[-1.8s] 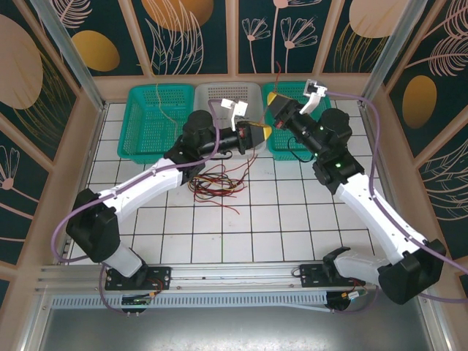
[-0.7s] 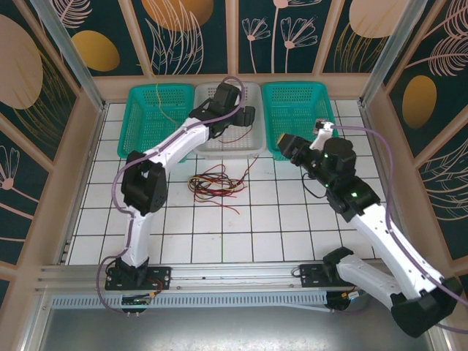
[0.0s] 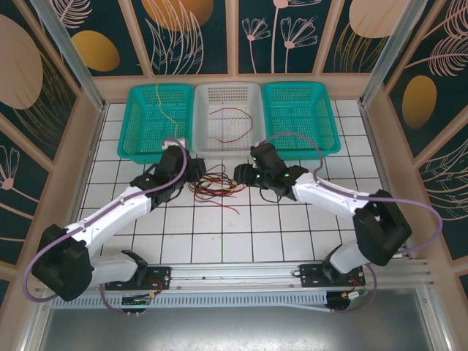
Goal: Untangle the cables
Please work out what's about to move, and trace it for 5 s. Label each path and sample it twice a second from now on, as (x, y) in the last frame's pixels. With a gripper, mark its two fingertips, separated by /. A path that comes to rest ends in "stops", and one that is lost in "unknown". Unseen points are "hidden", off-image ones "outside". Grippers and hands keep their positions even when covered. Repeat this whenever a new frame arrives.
yellow cable: (209, 184) (209, 184) (214, 182) (216, 164) (221, 146) (224, 141) (230, 142) (239, 143) (239, 136) (237, 128) (235, 120)
red cable: (221, 181) (221, 183) (224, 189) (231, 196) (242, 194) (247, 190) (253, 187) (264, 183) (262, 183) (257, 184) (253, 185)
black cable: (215, 185) (215, 185) (221, 189) (231, 197) (242, 198) (246, 195) (252, 192) (263, 185) (261, 180) (257, 176) (254, 172)
black cable: (216, 186) (216, 186) (221, 191) (232, 201) (244, 202) (247, 200) (253, 196) (263, 191) (262, 188) (258, 186) (255, 184)
long red cable: (216, 190) (216, 190) (224, 197) (238, 209) (250, 213) (254, 211) (258, 208) (264, 204) (264, 206) (263, 210) (262, 213)
robot's left gripper: (186, 164)/(200, 162) (187, 166)/(195, 162) (187, 159)/(195, 155) (195, 154)/(205, 150) (200, 140)/(208, 138) (210, 135)/(216, 135) (207, 130)/(207, 130) (215, 149)/(215, 150) (209, 148)/(221, 157) (214, 157)/(227, 160) (232, 152)/(244, 151)
robot's right gripper: (237, 174)/(247, 176) (210, 183)/(220, 181) (221, 192)/(221, 192) (223, 176)/(223, 176) (234, 155)/(234, 155) (234, 155)/(234, 155) (242, 148)/(242, 148) (258, 139)/(258, 139) (262, 135)/(262, 135) (256, 121)/(256, 121) (252, 112)/(252, 112)

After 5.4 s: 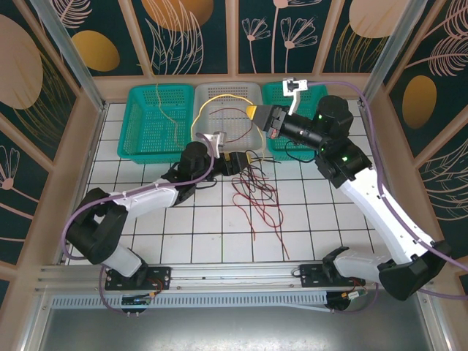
yellow cable: (232, 118) (236, 116) (265, 103) (257, 114) (246, 117) (243, 112) (248, 105) (255, 99) (247, 105) (246, 102) (246, 108)
black cable: (254, 173) (252, 177) (257, 172) (260, 174) (256, 177) (253, 181) (249, 186) (244, 189) stops
black cable: (255, 184) (254, 189) (253, 189) (253, 189) (252, 189) (252, 190) (249, 191) (245, 192) stops
robot's left gripper: (238, 156)/(249, 156) (238, 160)/(241, 159) (230, 173)/(232, 173) (235, 152)/(246, 148) (250, 151)/(263, 147) (250, 162)/(258, 159) (236, 177)/(245, 175) (214, 143)/(230, 146) (249, 131)/(267, 148) (266, 123)/(275, 132) (272, 130)/(272, 130)
robot's right gripper: (248, 109)/(248, 109) (253, 106)/(253, 106) (287, 90)/(287, 90) (277, 103)/(277, 103) (263, 111)/(263, 111) (261, 107)/(261, 107) (274, 99)/(275, 99) (277, 98)/(277, 98) (269, 102)/(269, 102) (268, 104)/(268, 104) (269, 106)/(269, 106)

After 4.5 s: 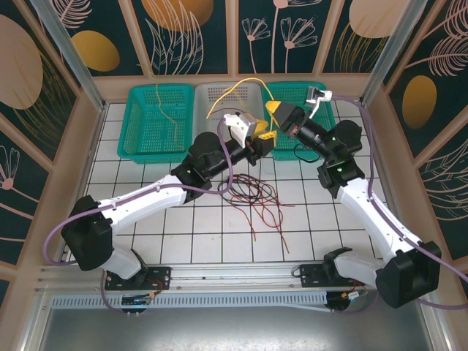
yellow cable: (246, 102) (246, 108) (228, 106) (148, 68) (152, 85) (164, 112) (167, 118) stops
red cable: (254, 193) (254, 193) (254, 193) (254, 193) (254, 193) (254, 193) (254, 193) (254, 193) (251, 186) (245, 165) (242, 141)
robot's left gripper: (267, 123)/(275, 131) (272, 130)/(272, 130) (257, 139)/(257, 139) (174, 92)/(174, 92) (166, 113)/(166, 113) (157, 113)/(174, 112) (165, 114)/(182, 111) (201, 155)/(212, 153) (200, 152)/(211, 149) (206, 139)/(216, 137) (212, 132)/(220, 131)
robot's right gripper: (268, 104)/(268, 104) (269, 106)/(269, 106) (271, 104)/(272, 110) (286, 116)/(292, 125) (285, 126)/(293, 135) (286, 131)/(295, 140) (258, 172)/(271, 175) (242, 182)/(255, 181) (248, 180)/(249, 180) (247, 149)/(247, 149) (257, 127)/(257, 127)

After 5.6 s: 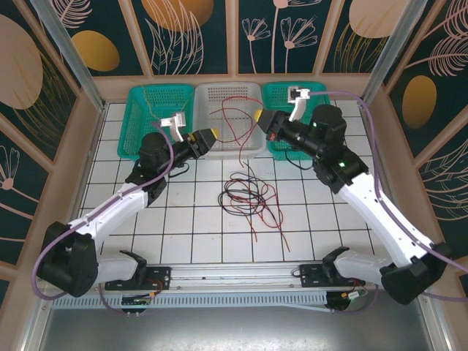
red cable: (242, 122) (234, 139) (226, 150) (222, 155) (222, 156) (222, 156) (222, 156) (223, 155) (225, 131) (225, 122) (224, 131)
robot's left gripper: (207, 132)/(216, 130) (196, 145)/(207, 141) (195, 156)/(207, 152) (196, 158)/(207, 154) (203, 162)/(212, 158) (211, 175)/(219, 172) (216, 172)/(225, 168) (222, 171)/(222, 171) (228, 113)/(228, 113) (218, 107)/(228, 102) (202, 120)/(215, 115)
robot's right gripper: (256, 113)/(256, 113) (245, 93)/(247, 95) (243, 113)/(251, 117) (246, 168)/(255, 170) (246, 171)/(255, 172) (248, 168)/(257, 170) (250, 175)/(259, 176) (251, 175)/(258, 176) (252, 176)/(258, 177) (249, 175)/(256, 176) (249, 175)/(249, 175)

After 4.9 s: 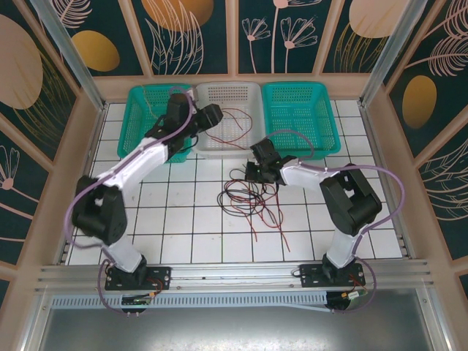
black cable: (242, 192) (240, 189) (244, 178) (252, 165) (259, 151) (252, 150) (246, 149) (245, 147) (246, 146) (241, 147) (235, 160)
robot's left gripper: (206, 117)/(219, 111) (211, 157)/(221, 155) (239, 157)/(247, 159) (253, 159)/(261, 165) (263, 162)/(265, 164) (265, 146)/(265, 146) (257, 136)/(257, 136) (259, 131)/(259, 131) (262, 133)/(262, 133) (261, 132)/(261, 132) (198, 100)/(198, 100)
robot's right gripper: (250, 175)/(250, 175) (245, 165)/(245, 165) (254, 145)/(255, 145) (262, 121)/(263, 121) (276, 110)/(276, 110) (278, 108)/(278, 108) (265, 154)/(277, 159) (251, 166)/(265, 172) (246, 161)/(258, 164) (249, 160)/(249, 160) (261, 165)/(261, 165)

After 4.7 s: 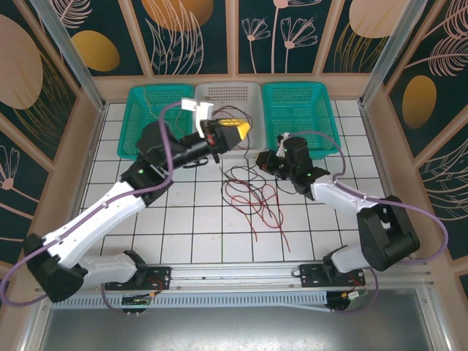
black cable: (238, 147) (233, 168) (236, 172) (242, 172) (243, 151) (242, 125) (242, 105) (244, 108) (252, 117) (270, 119) (287, 120)
black cable: (246, 192) (246, 190) (247, 192) (247, 193) (247, 189) (247, 183) (247, 180) (246, 187) stops
robot's left gripper: (247, 124)/(247, 124) (201, 98)/(201, 98) (228, 140)/(240, 145) (227, 158)/(243, 170) (227, 162)/(242, 170) (250, 130)/(250, 130) (245, 82)/(246, 82) (249, 88)/(249, 88) (233, 90)/(253, 88) (211, 119)/(234, 116) (206, 148)/(229, 145)
robot's right gripper: (256, 159)/(257, 159) (262, 161)/(263, 161) (267, 146)/(268, 146) (265, 142)/(265, 142) (264, 139)/(264, 139) (267, 126)/(273, 129) (250, 133)/(263, 133) (247, 125)/(252, 125) (254, 125)/(254, 125) (294, 84)/(294, 84) (291, 95)/(301, 100)

